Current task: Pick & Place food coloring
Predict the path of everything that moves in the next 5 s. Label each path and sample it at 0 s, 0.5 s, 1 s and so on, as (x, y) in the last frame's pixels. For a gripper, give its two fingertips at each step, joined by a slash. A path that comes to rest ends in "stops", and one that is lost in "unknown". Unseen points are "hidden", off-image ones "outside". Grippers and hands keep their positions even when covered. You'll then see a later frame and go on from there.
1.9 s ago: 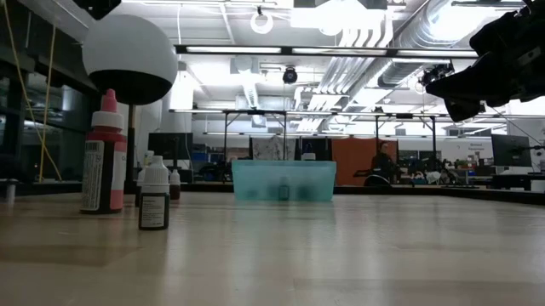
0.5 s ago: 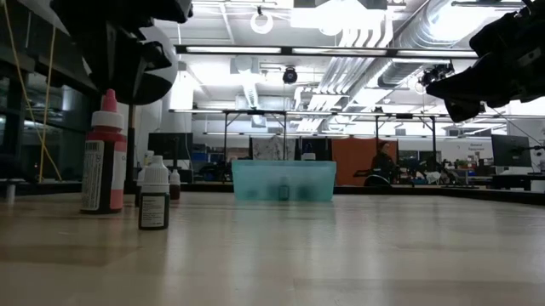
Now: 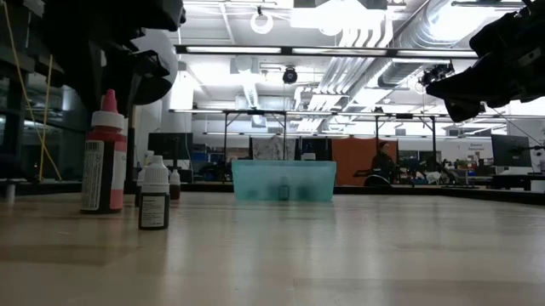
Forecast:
large red food coloring bottle: (105, 155) (105, 155) (105, 155) (101, 148) (104, 117) (174, 47) (241, 44) (270, 83) (285, 131) (287, 153) (280, 162)
robot's left gripper: (126, 117)/(97, 105) (130, 125)/(102, 114) (128, 127)/(101, 118) (125, 131)/(107, 125) (116, 95)/(100, 86) outside (246, 27)/(248, 20) (266, 75)/(272, 72) (284, 119)/(291, 118) (290, 142)/(297, 141) (277, 150)/(284, 150)

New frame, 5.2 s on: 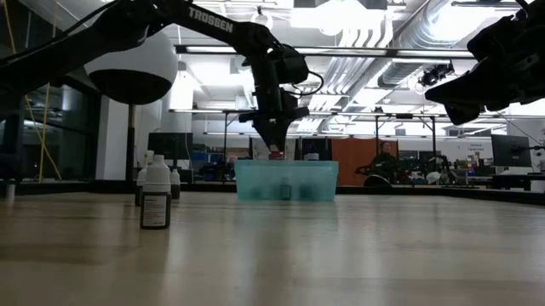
robot's left gripper: (273, 150)/(280, 151) (266, 152)/(272, 152) (266, 159)/(273, 159) (266, 159)/(277, 159) (267, 134)/(281, 133) (275, 59)/(287, 50) (251, 8)/outside (134, 23)/outside (17, 11)/outside outside outside

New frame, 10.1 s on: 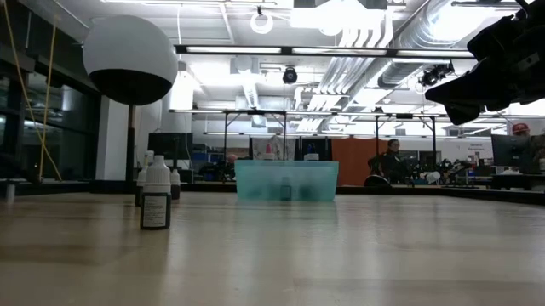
large black food coloring bottle: hidden hidden hidden (286, 69) (287, 122) (290, 158) (290, 166) (287, 168) stops
robot's left gripper: outside outside (290, 0)/outside (276, 57)/(282, 55) (285, 111)/(291, 111) (287, 141)/(293, 141) (286, 148)/(293, 148) (283, 152)/(288, 153) (284, 154)/(290, 155) (288, 157)/(294, 158) (287, 144)/(293, 145)

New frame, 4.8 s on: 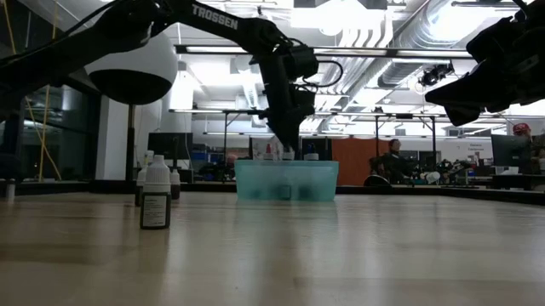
small red bottle with white cap: (175, 186) (175, 186) (175, 186) (175, 186) (175, 186) (175, 186) (175, 186) (175, 186) (175, 186) (176, 181) (184, 151)
robot's left gripper: (289, 148)/(296, 149) (287, 119)/(293, 121) (264, 50)/(267, 46) (223, 36)/(221, 24) (196, 113)/(194, 107) (181, 152)/(186, 153) (177, 170)/(183, 172) (177, 180)/(182, 182) (176, 184)/(179, 186) (178, 183)/(179, 183) (190, 144)/(190, 144)

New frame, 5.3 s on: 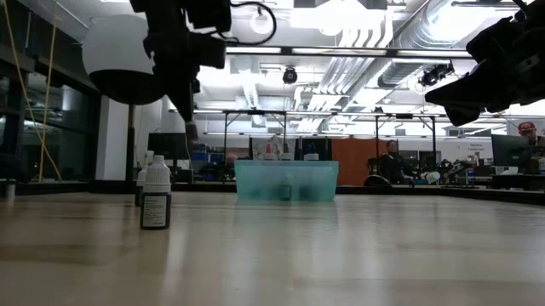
small red bottle with white cap: (190, 126) (210, 82) (254, 74) (276, 105) (288, 139) (294, 167) (297, 182) stops
robot's left gripper: (193, 123)/(192, 121) (212, 78)/(211, 76) (251, 67)/(252, 65) (282, 99)/(283, 98) (290, 141)/(293, 140) (297, 165)/(300, 165) (300, 176)/(302, 177) (304, 178)/(306, 178) (302, 178)/(307, 178) (303, 163)/(309, 162) (291, 106)/(296, 102)

